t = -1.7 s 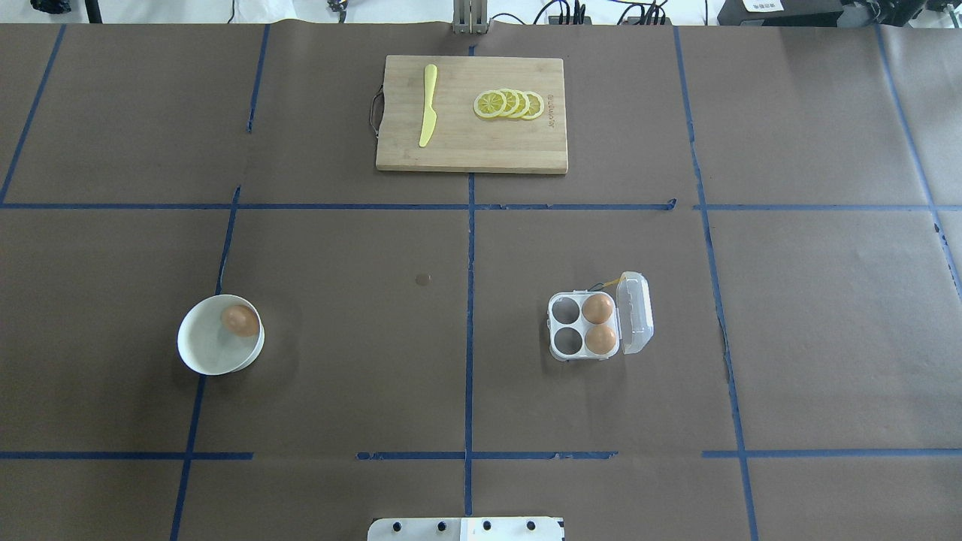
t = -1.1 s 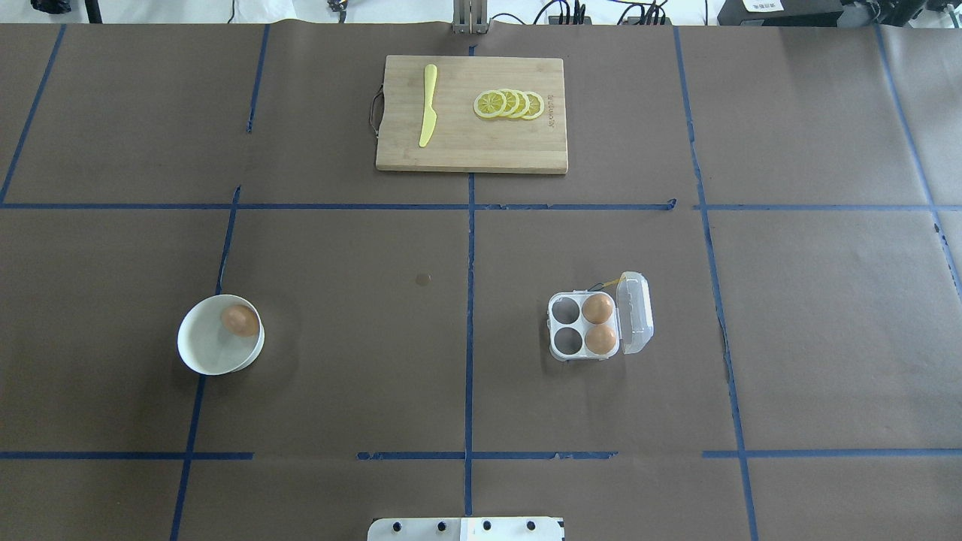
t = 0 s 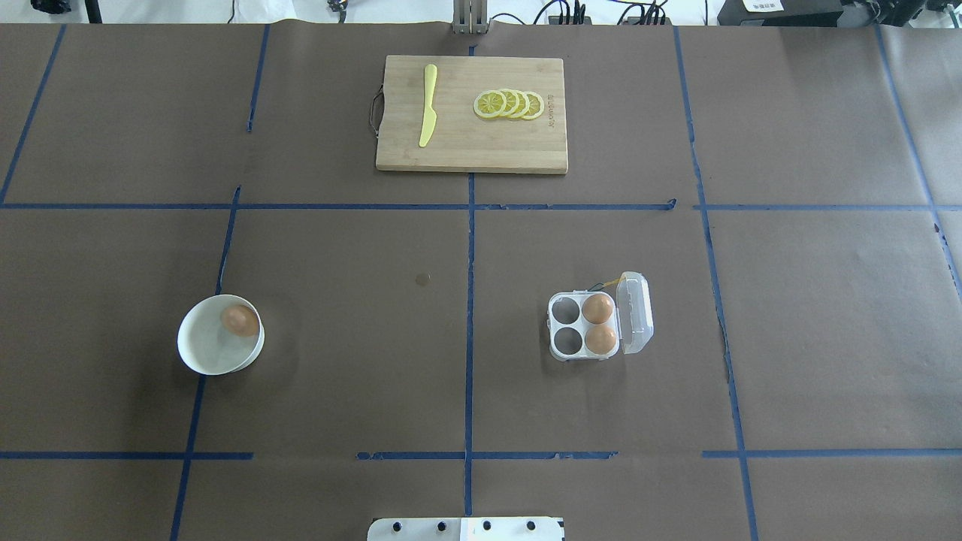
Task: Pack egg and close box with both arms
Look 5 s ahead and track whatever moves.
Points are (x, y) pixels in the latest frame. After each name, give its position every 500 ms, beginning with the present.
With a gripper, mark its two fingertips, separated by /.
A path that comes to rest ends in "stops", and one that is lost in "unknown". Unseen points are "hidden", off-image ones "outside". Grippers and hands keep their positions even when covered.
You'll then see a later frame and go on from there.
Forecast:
brown egg: (240, 320) (240, 320) (240, 320) (240, 320) (240, 320) (240, 320) (240, 320) (230, 332) (224, 347) (236, 349) (233, 357)
robot's left gripper: outside outside outside (47, 214)/(89, 212) (139, 278)/(175, 268) (188, 303)/(225, 291) (196, 319)/(234, 307) (203, 324)/(241, 313) (212, 329)/(249, 319) (217, 337)/(255, 327) (226, 355)/(264, 347)

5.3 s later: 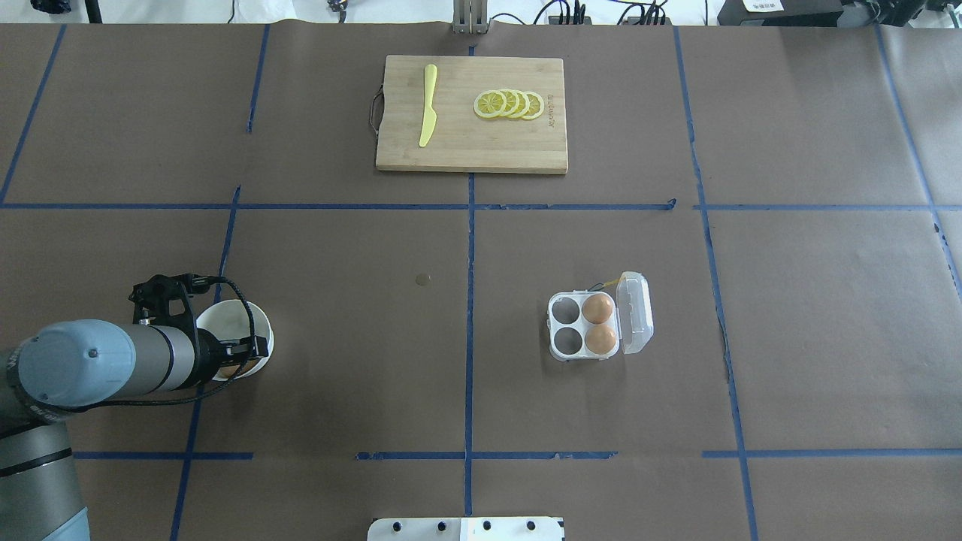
brown egg: (231, 362) (240, 326) (249, 289) (352, 245) (448, 253) (512, 285) (555, 306) (576, 314) (579, 317) (576, 322) (576, 325)
robot's left gripper: (230, 358)/(266, 350) (230, 349)/(265, 343) (224, 289)/(260, 285) (343, 234)/(377, 234) (440, 237)/(469, 251) (517, 277)/(543, 297) (559, 294)/(587, 312) (574, 299)/(603, 317) (577, 303)/(606, 321) (575, 309)/(603, 327) (575, 312)/(604, 330)

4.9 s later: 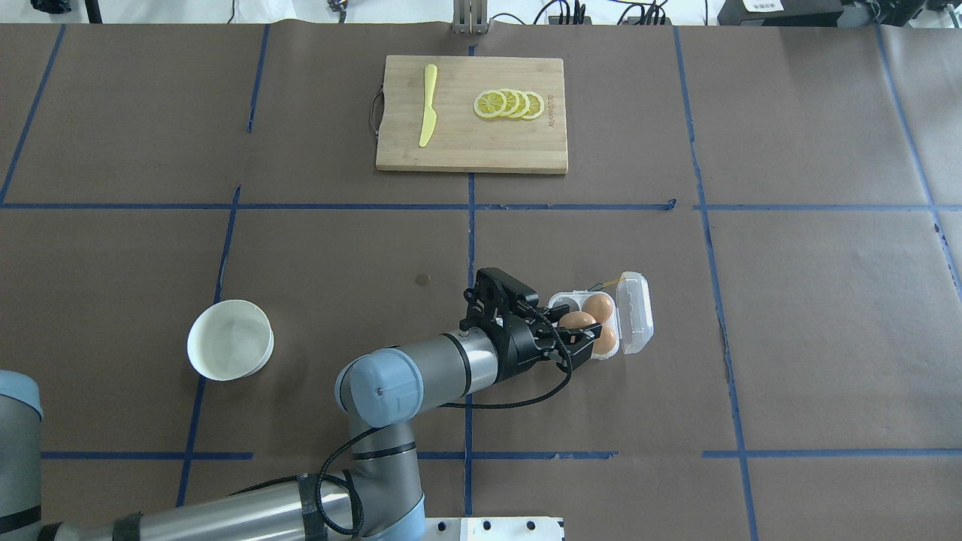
robot's left gripper: (575, 312)/(603, 329) (576, 313)/(604, 330) (576, 313)/(605, 331) (574, 312)/(607, 332) (568, 293)/(615, 320) (506, 264)/(559, 291) (330, 163)/(389, 188) (108, 126)/(172, 151) outside outside outside
robot's right gripper: outside outside outside outside outside outside outside outside outside outside (945, 236)/outside

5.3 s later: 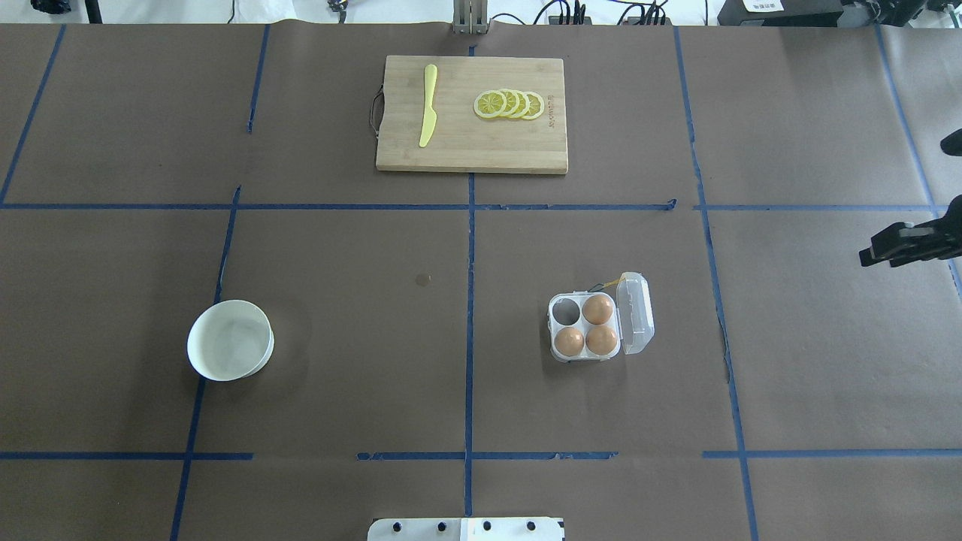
robot's right gripper: (870, 259)/(906, 260) (762, 297)/(762, 297) (632, 310)/(632, 310) (615, 311)/(615, 311) (689, 284)/(689, 284) (841, 267)/(862, 264) outside outside outside outside outside

